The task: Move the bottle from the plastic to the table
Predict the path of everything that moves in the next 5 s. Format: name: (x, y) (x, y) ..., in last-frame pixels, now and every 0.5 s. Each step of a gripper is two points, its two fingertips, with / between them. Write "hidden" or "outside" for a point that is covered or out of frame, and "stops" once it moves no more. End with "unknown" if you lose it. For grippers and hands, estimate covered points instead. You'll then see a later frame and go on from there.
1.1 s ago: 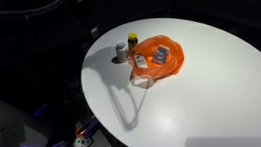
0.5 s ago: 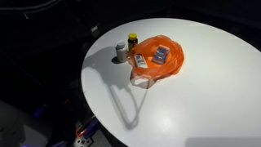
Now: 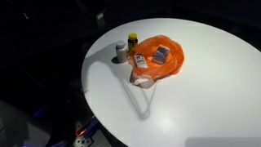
gripper: (101, 27)/(86, 13) (118, 23)/(100, 11) (137, 30)/(112, 24) (148, 32)/(121, 28) (149, 33)/(122, 30) (154, 41)/(129, 42) (155, 53)/(133, 54) (153, 62)/(133, 63) (153, 65)/(134, 66) (149, 68)/(138, 68) (149, 63)/(138, 63)

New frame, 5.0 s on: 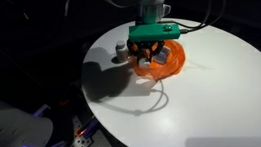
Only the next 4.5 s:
white bottle with black-printed label: (143, 59) (134, 53) (121, 47) (116, 42) (111, 37) (111, 37) (116, 43) (119, 48) stops
white pill bottle with pale label: (122, 52) (122, 52) (122, 52) (122, 52) (122, 52) (123, 52) (126, 52) stops
gripper: (149, 63)/(138, 63) (140, 59)/(128, 57) (128, 53)/(116, 52) (124, 51)/(112, 50) (117, 45)/(106, 45) (118, 38)/(108, 40) (125, 41)/(117, 44) (126, 44)/(117, 48) (128, 39)/(113, 44) (136, 34)/(117, 36)

